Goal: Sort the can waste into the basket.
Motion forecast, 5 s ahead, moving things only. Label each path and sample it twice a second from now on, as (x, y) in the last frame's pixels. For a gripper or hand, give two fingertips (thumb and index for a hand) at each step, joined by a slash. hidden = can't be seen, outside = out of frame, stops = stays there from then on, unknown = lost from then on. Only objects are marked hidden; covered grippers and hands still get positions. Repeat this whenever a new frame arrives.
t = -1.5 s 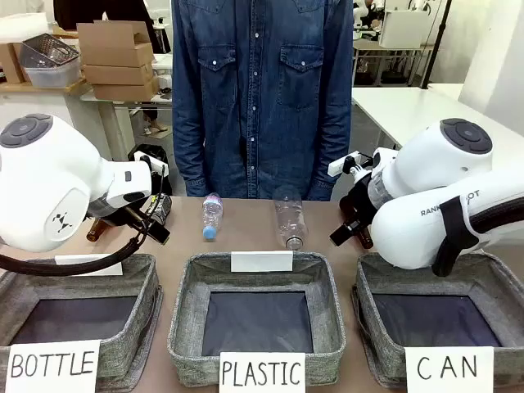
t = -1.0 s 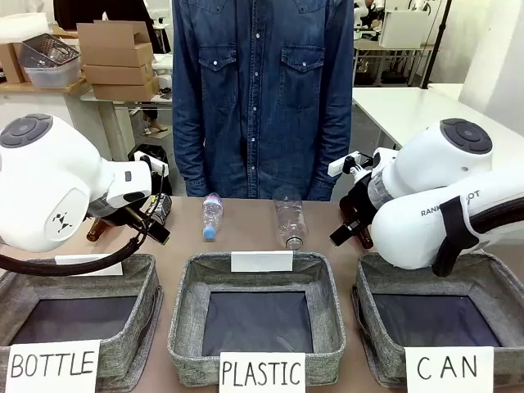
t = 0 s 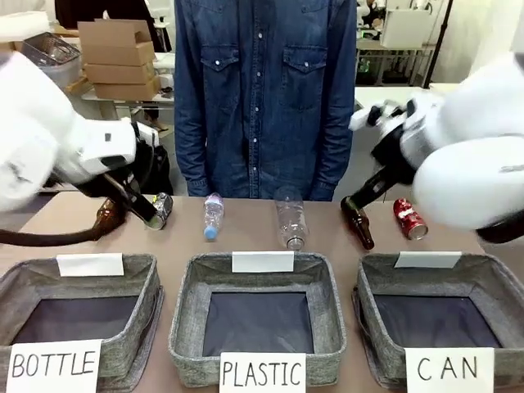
small plastic bottle with blue cap: (212, 215) (212, 215) (212, 215) (212, 215) (212, 215) (214, 210) (219, 197) (239, 114) (243, 105) (236, 210) (229, 314)
hand on the left: outside outside outside outside (212, 190)/(206, 200) (223, 184)/(213, 196) (232, 184)/(215, 198) (236, 97)/(237, 119) (232, 91)/(242, 104) (241, 189)/(233, 211) (250, 287)/(223, 318)
robot's left gripper: (150, 221)/(122, 201) (140, 202)/(111, 180) (109, 188)/(101, 194) (37, 135)/(49, 170) (42, 138)/(49, 172) (36, 136)/(47, 172) stops
robot's right gripper: (377, 176)/(350, 198) (397, 147)/(368, 171) (396, 178)/(381, 179) (443, 169)/(442, 130) (445, 171)/(442, 130) (445, 177)/(435, 142) (457, 177)/(421, 168) (463, 182)/(425, 174) (439, 200)/(405, 197) (423, 211)/(391, 207) (423, 215)/(392, 212)

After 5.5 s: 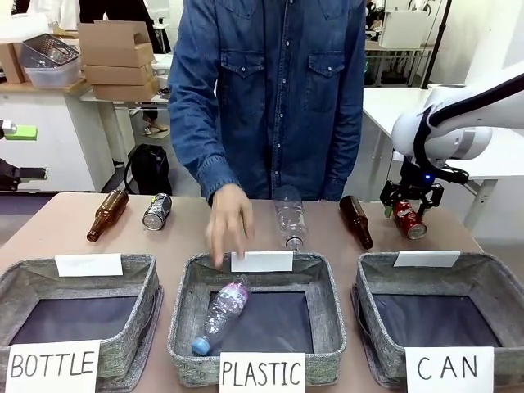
red can: (409, 218) (405, 219) (405, 216) (409, 207) (425, 198) (468, 242) (468, 246) (446, 334) stops
dark brown glass bottle: (355, 219) (355, 219) (355, 219) (355, 219) (355, 219) (355, 219) (355, 219) (332, 187) (274, 68) (271, 62) (267, 60)
hand on the left: (251, 237)/(241, 258) (237, 179)/(233, 186) (214, 196)/(209, 203) outside outside outside outside outside outside (246, 124)/(250, 142) (251, 84)/(263, 106)
hand on the right: outside outside outside outside outside (327, 165)/(324, 172) (341, 210)/(364, 216) (322, 175)/(345, 189) (287, 70)/(282, 79) (286, 65)/(277, 73) (284, 64)/(274, 70)
robot's right gripper: (418, 218)/(387, 215) (404, 223)/(401, 223) (410, 221)/(396, 221) (413, 212)/(398, 212) (432, 191)/(418, 191) (476, 243)/(475, 252) (473, 240)/(473, 256) (470, 231)/(469, 249) (456, 226)/(453, 240) (405, 204)/(396, 187) (375, 163)/(379, 125)

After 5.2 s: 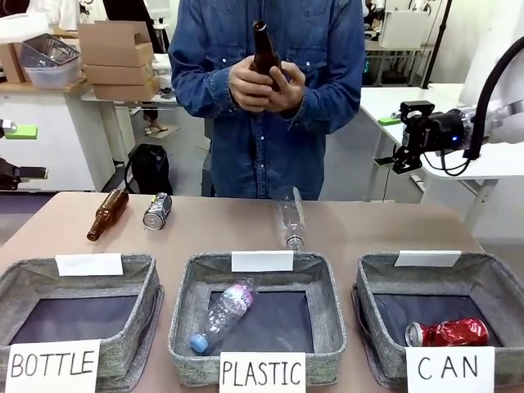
dark brown glass bottle: (265, 60) (232, 43) (140, 162) (84, 288) (79, 315) stops
black and silver can: (157, 211) (157, 211) (157, 211) (157, 211) (157, 211) (157, 211) (157, 211) (158, 212) (158, 212) (175, 212) (176, 213)
hand on the left: (254, 57)/(273, 81) (232, 60)/(251, 69) (154, 156)/(120, 174) (99, 279)/(67, 306) (130, 256)/(109, 279) (181, 176)/(174, 188) outside outside outside outside outside
hand on the right: (282, 64)/(273, 70) (287, 160)/(280, 166) (320, 198)/(324, 203) (311, 197)/(317, 202) (310, 197)/(315, 201) outside outside outside outside (295, 190)/(301, 198) (270, 203)/(296, 214)
robot's left gripper: (36, 137)/(47, 172) (36, 136)/(47, 172) (36, 136)/(47, 172) (10, 128)/(19, 164) outside outside (83, 148)/(64, 168) (160, 198)/(132, 196) (171, 217)/(146, 211) (174, 211)/(147, 210) (185, 213)/(158, 212)

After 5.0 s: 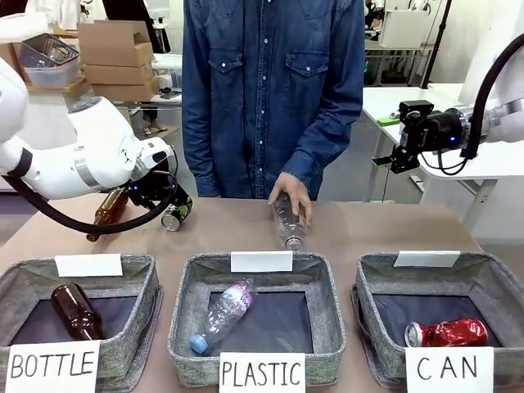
black and silver can: (176, 213) (176, 213) (176, 213) (168, 208) (126, 178) (84, 149) (25, 183) (10, 199) (25, 203) (257, 269) (421, 295)
large clear plastic bottle: (290, 217) (278, 165) (266, 113) (257, 94) (258, 202) (258, 311) (263, 317) stops
hand on the right: (270, 203)/(296, 214) (274, 155)/(287, 168) (278, 107)/(278, 122) (277, 88)/(271, 105) (260, 186)/(268, 207) (242, 283)/(266, 309) (244, 300)/(268, 324) (256, 251)/(270, 268) (274, 159)/(271, 165) (305, 200)/(309, 205) outside
robot's left gripper: (185, 213)/(158, 212) (193, 213)/(167, 213) (179, 220)/(178, 220) (179, 223)/(175, 222) (175, 214)/(165, 212) (92, 166)/(90, 163) outside outside (4, 239)/(33, 224) (239, 322)/(255, 297) (412, 304)/(415, 286)
robot's right gripper: (374, 163)/(378, 125) (374, 163)/(378, 125) (374, 163)/(378, 125) (374, 163)/(378, 125) (374, 163)/(378, 125) (374, 163)/(378, 125) (374, 163)/(378, 125) (374, 163)/(378, 125) (380, 161)/(384, 122) (476, 149)/(480, 105) (451, 154)/(452, 112)

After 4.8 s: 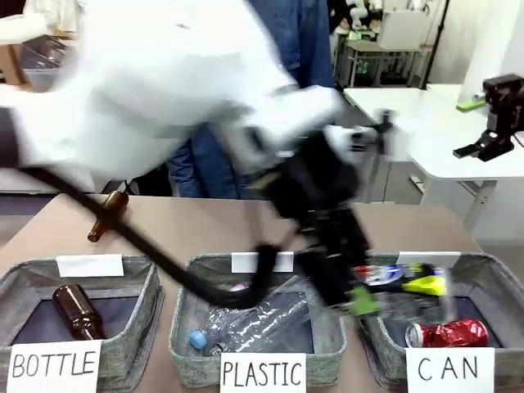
red can: (446, 334) (446, 334) (446, 334) (448, 327) (452, 310) stops
black and silver can: (403, 293) (447, 299) (457, 287) (427, 339) (411, 323) stops
amber glass bottle: (108, 214) (108, 214) (108, 214) (118, 213) (227, 128) (217, 121) (207, 114) (103, 229) (47, 308) (39, 322) (39, 321)
hand on the left: outside outside (150, 181)/(138, 190) (133, 210)/(106, 210) (215, 123)/(237, 138) (207, 114)/(224, 133) (200, 105)/(211, 128) (114, 216)/(87, 238) (61, 298)/(30, 326) (79, 272)/(39, 294) (121, 209)/(64, 219)
robot's left gripper: (367, 320)/(375, 300) (433, 315)/(432, 299) (448, 305)/(444, 291) (447, 305)/(441, 282) (435, 293)/(428, 259) (307, 246)/(313, 211) (83, 236)/(113, 206) (85, 219)/(113, 193) outside outside outside
robot's right gripper: (458, 153)/(459, 110) (454, 153)/(455, 111) (454, 153)/(456, 111) (454, 153)/(456, 111) (455, 153)/(456, 111) (455, 153)/(456, 110) (455, 152)/(456, 110) (452, 155)/(453, 113) (443, 168)/(442, 128) stops

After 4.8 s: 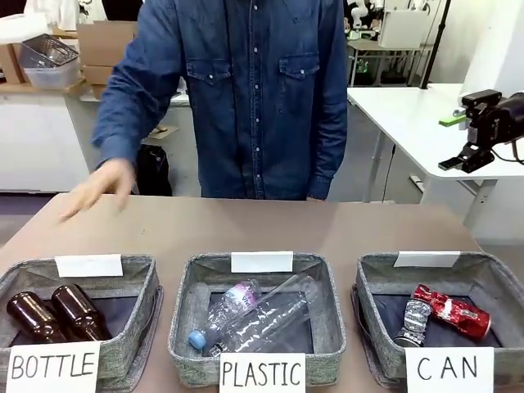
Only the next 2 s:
robot's left gripper: outside outside (88, 127)/(76, 168) (94, 132)/(86, 172) (92, 129)/(83, 170)
robot's right gripper: (442, 167)/(441, 126) (442, 165)/(441, 124) (450, 160)/(442, 111) (462, 158)/(455, 102) (459, 159)/(451, 105)

